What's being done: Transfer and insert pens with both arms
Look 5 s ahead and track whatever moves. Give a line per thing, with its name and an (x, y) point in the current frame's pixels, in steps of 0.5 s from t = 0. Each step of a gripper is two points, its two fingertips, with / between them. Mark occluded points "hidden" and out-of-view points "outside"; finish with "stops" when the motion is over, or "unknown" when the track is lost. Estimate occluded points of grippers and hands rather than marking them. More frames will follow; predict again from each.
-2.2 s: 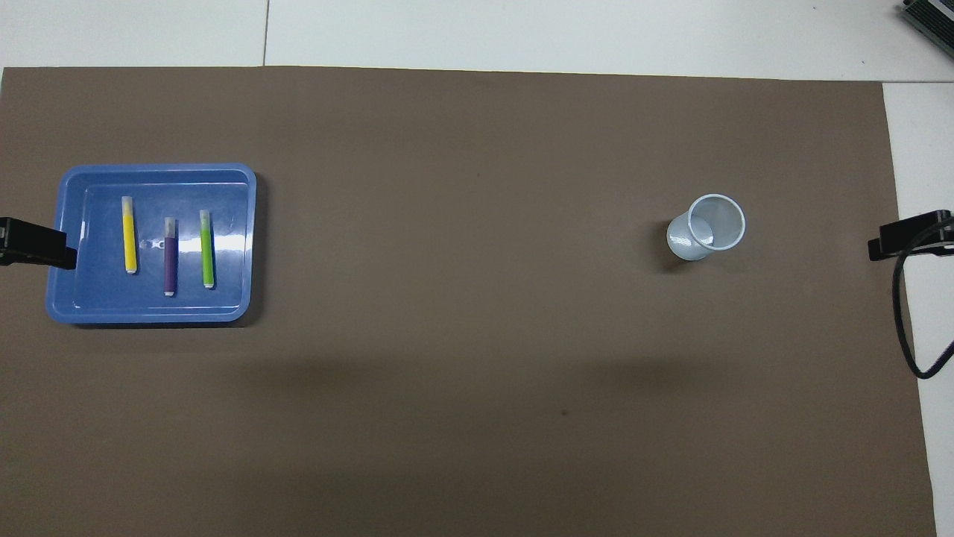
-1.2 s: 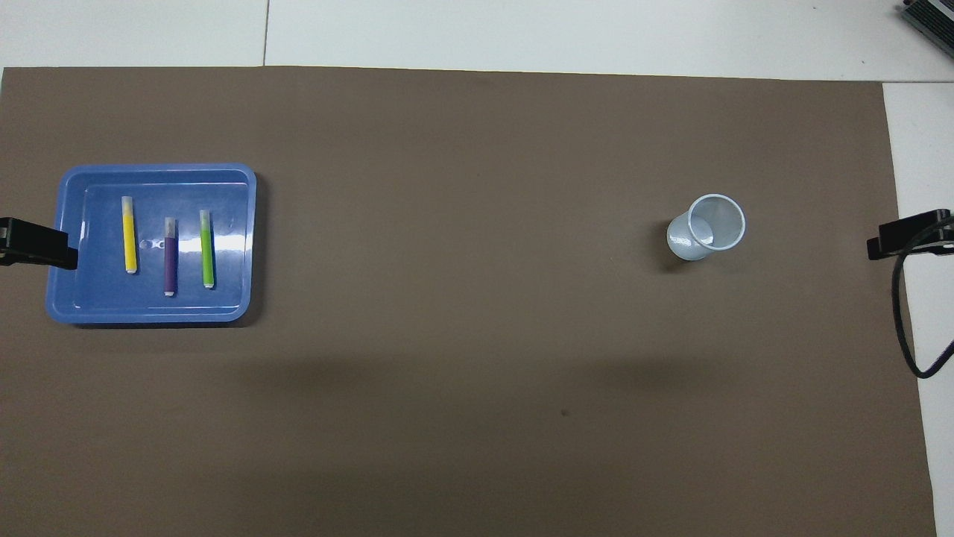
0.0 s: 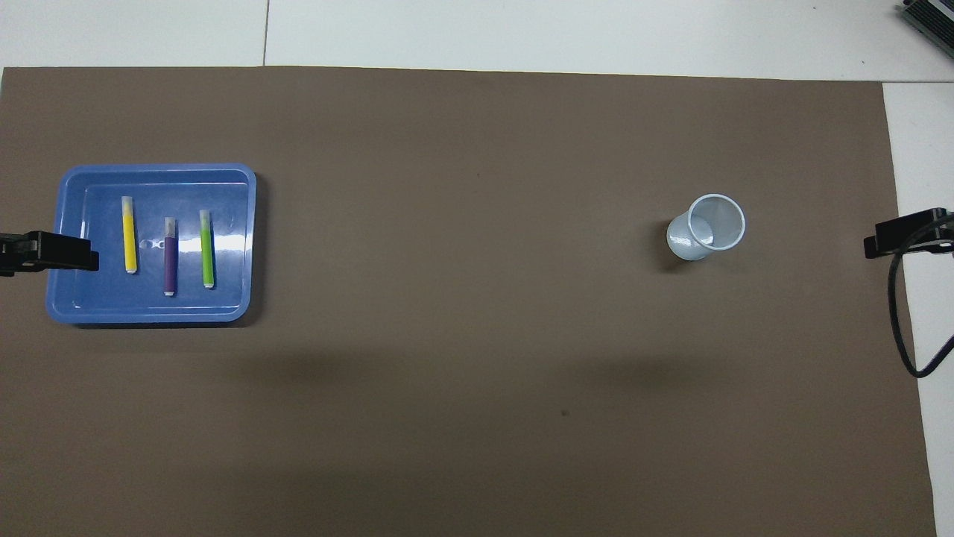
robot's left gripper: (88, 260)/(8, 266) (110, 252)/(34, 256) (164, 231)/(98, 233) (196, 215)/(138, 218) (203, 222)/(149, 229) (210, 229)/(163, 236) (215, 235)/(174, 241) (218, 229)/(182, 235) (215, 228)/(189, 234) (213, 229)/(192, 233) (207, 230)/(196, 233)
robot's right gripper: outside/(876, 248) outside/(874, 248) (947, 246)/(864, 247) (941, 245)/(858, 247) (940, 244)/(857, 246) (935, 244)/(853, 247) stops

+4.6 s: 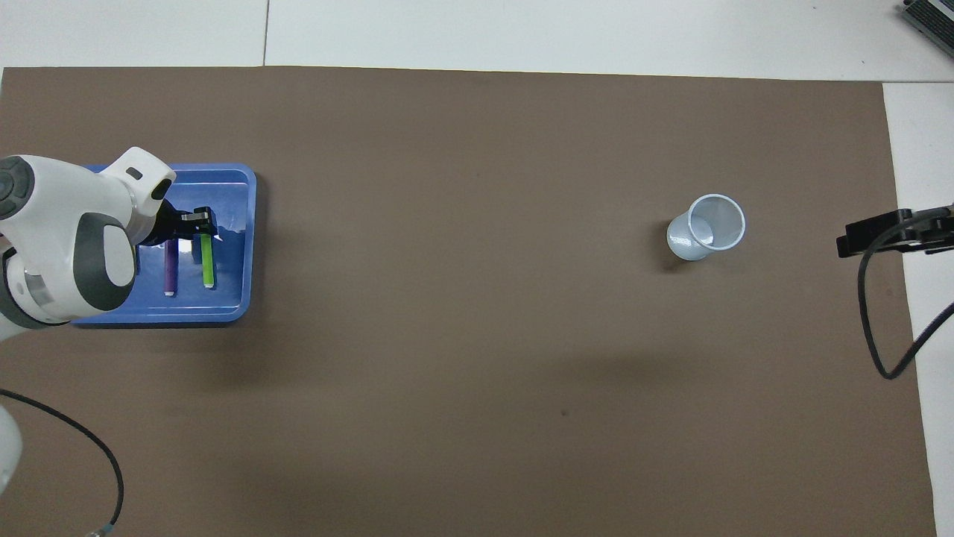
green pen: (207, 249) (204, 249) (202, 249) (197, 241) (221, 234) (326, 216) (430, 202) (490, 199) (520, 206) stops
robot's left gripper: (214, 230)/(193, 234) (206, 231)/(197, 232) (206, 231)/(197, 233) (199, 224)/(190, 227) (254, 211)/(247, 218) (350, 202)/(346, 213) (430, 194)/(430, 206) (472, 196)/(473, 208) (509, 205)/(510, 217) stops
robot's right gripper: (930, 244)/(848, 247) (930, 244)/(848, 246) (930, 244)/(847, 246) (912, 238)/(833, 240) (867, 224)/(796, 212) (756, 211)/(702, 170) (668, 222)/(626, 167) (607, 228)/(574, 169) (551, 208)/(529, 146) (541, 216)/(520, 162) (534, 251)/(509, 209)

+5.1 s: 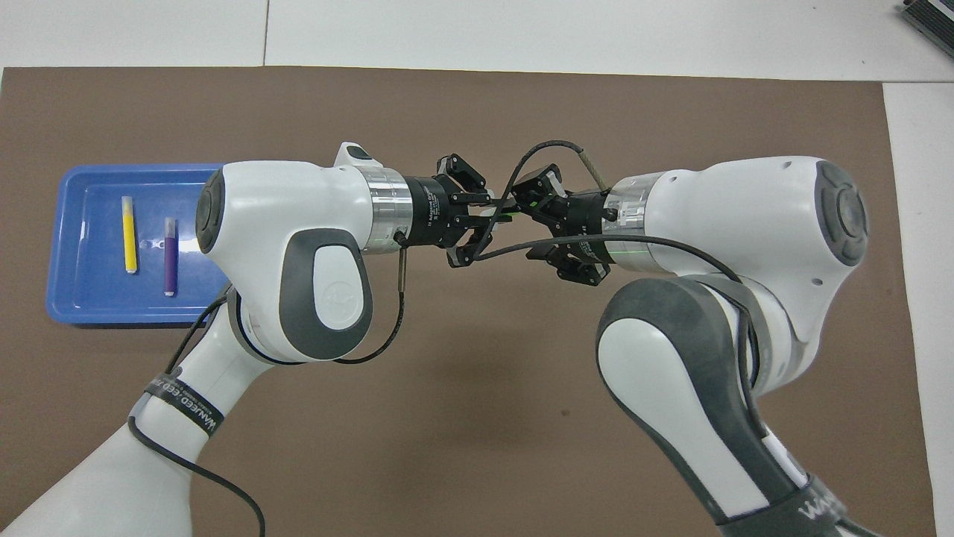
green pen: (520, 209) (520, 208) (520, 207) (521, 210) (521, 210) (520, 210) (520, 210) (584, 214) (643, 214) (710, 212) (743, 210)
robot's left gripper: (504, 203)/(505, 215) (503, 203)/(504, 215) (502, 202)/(504, 215) (503, 205)/(504, 217) (502, 206)/(504, 218) (501, 206)/(503, 218) (457, 152)/(468, 215) (397, 188)/(376, 250) (361, 221)/(325, 269) (282, 229)/(232, 260) (222, 238)/(167, 258)
robot's right gripper: (534, 252)/(509, 211) (550, 247)/(520, 210) (554, 241)/(525, 203) (552, 228)/(532, 201) (543, 212)/(534, 199) (541, 211)/(534, 200) (544, 210)/(537, 200) (608, 213)/(598, 207) (699, 206)/(688, 206) (749, 202)/(736, 205) (771, 192)/(759, 196)

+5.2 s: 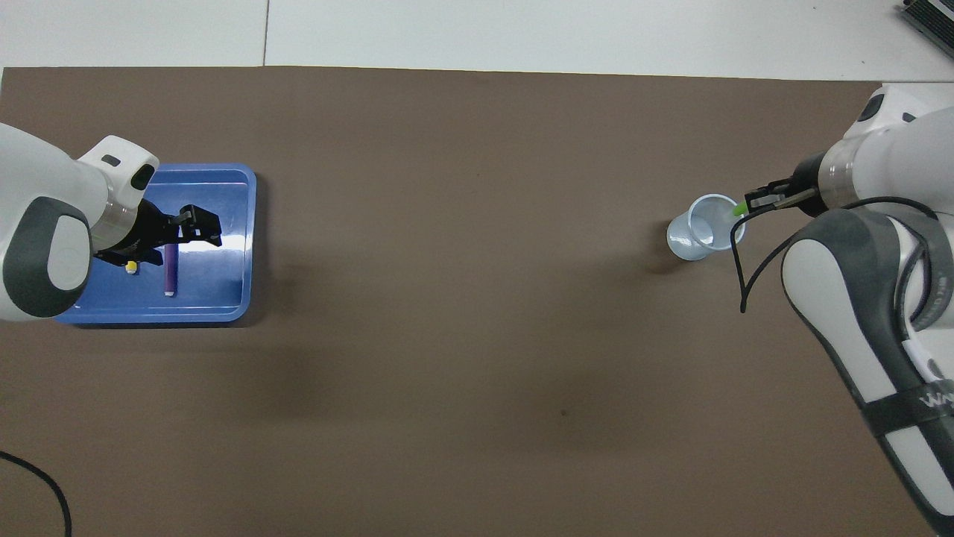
green pen: (742, 209) (724, 216) (714, 220) (711, 231) (712, 225) (713, 224) hidden hidden hidden hidden hidden
purple pen: (170, 257) (170, 257) (170, 257) (170, 257) (170, 257) (171, 257) (165, 254) (180, 247) (258, 235) (354, 227) (435, 217)
robot's left gripper: (205, 237)/(150, 252) (175, 224)/(122, 234) (179, 223)/(131, 232) (179, 230)/(146, 236) (182, 235)/(155, 239) (172, 238)/(163, 239) (164, 236)/(154, 237) (177, 222)/(168, 225) (257, 222)/(251, 230) (348, 220)/(345, 230) (432, 211)/(432, 222)
robot's right gripper: (761, 196)/(749, 199) (749, 202)/(738, 205) (745, 207)/(721, 212) (768, 203)/(711, 214) (756, 220)/(696, 223) (699, 233)/(637, 229) (656, 239)/(592, 228) (634, 242)/(574, 219) (634, 241)/(574, 218) (607, 238)/(557, 198) (562, 238)/(518, 191)

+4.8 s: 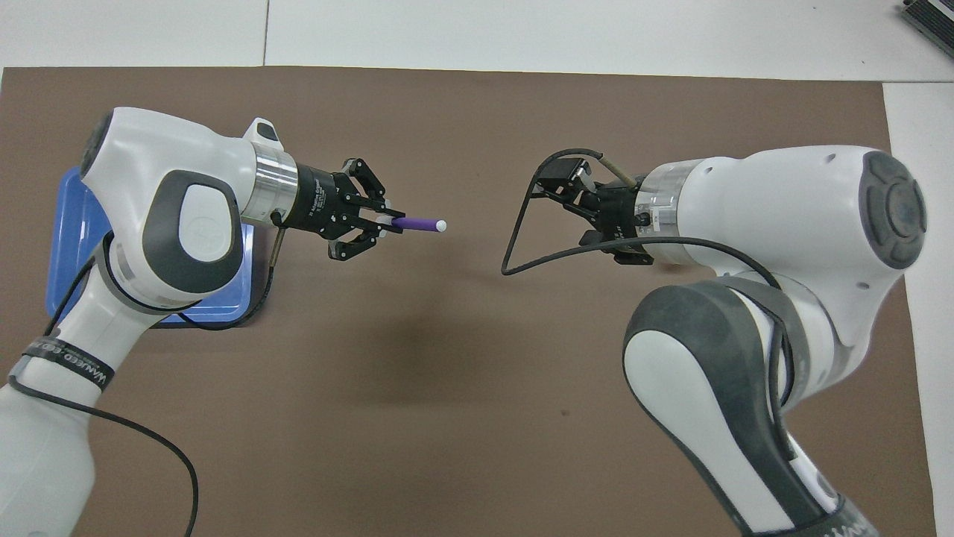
purple pen: (405, 224) (462, 212) (480, 218) (482, 217) (483, 216) (483, 216) (486, 217) (602, 225) (673, 218) (730, 210) (737, 211)
robot's left gripper: (400, 215)/(398, 227) (453, 207)/(453, 218) (469, 211)/(469, 223) (469, 211)/(469, 223) (469, 211)/(469, 223) (466, 203)/(466, 224) (439, 171)/(442, 238) (426, 197)/(421, 262) (364, 211)/(344, 270) (319, 234)/(273, 273) (249, 235)/(196, 262)
robot's right gripper: (583, 236)/(537, 191) (540, 238)/(498, 195) (530, 228)/(494, 190) (517, 219)/(500, 200) (511, 213)/(503, 204) (511, 213)/(503, 204) (534, 223)/(524, 218) (621, 214)/(610, 214) (725, 202)/(713, 207) (785, 186)/(773, 192) (758, 190)/(747, 196)

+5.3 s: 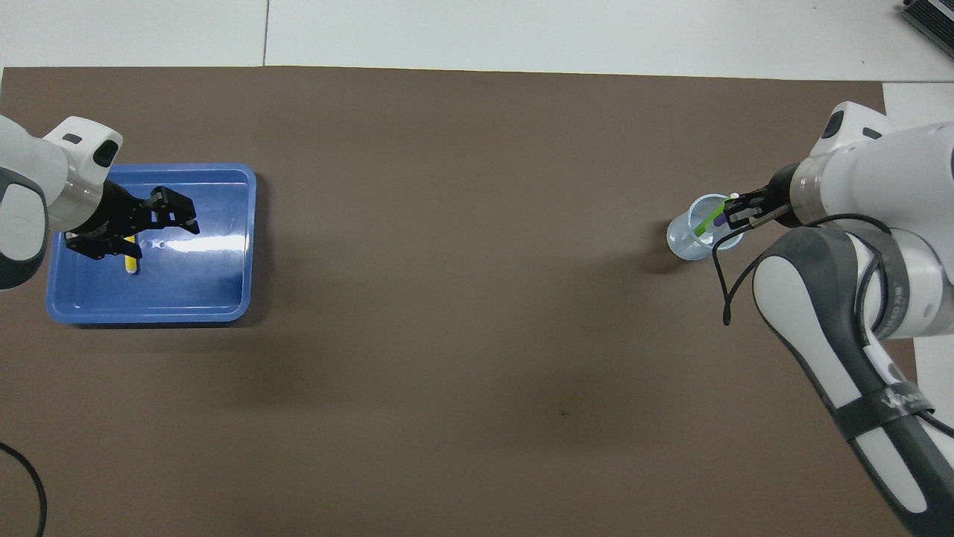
purple pen: (723, 219) (715, 228) (712, 236) (713, 243) (713, 243) hidden hidden hidden hidden hidden hidden
yellow pen: (130, 234) (130, 234) (130, 234) (130, 234) (131, 235) (136, 233) (149, 225) (187, 237) (267, 247) (308, 245) (411, 222)
robot's left gripper: (194, 227)/(141, 251) (151, 211)/(99, 228) (140, 204)/(89, 216) (142, 217)/(97, 228) (139, 224)/(120, 228) (134, 229)/(124, 231) (154, 211)/(144, 213) (181, 229)/(173, 236) (282, 242)/(275, 251) (368, 234)/(364, 245) (423, 213)/(422, 225)
robot's right gripper: (745, 201)/(734, 206) (746, 207)/(727, 215) (769, 202)/(709, 221) (739, 220)/(674, 231) (734, 230)/(668, 240) (724, 240)/(659, 250) (705, 244)/(642, 241) (648, 254)/(594, 223) (619, 247)/(575, 199) (567, 249)/(531, 194) (524, 256)/(491, 199)

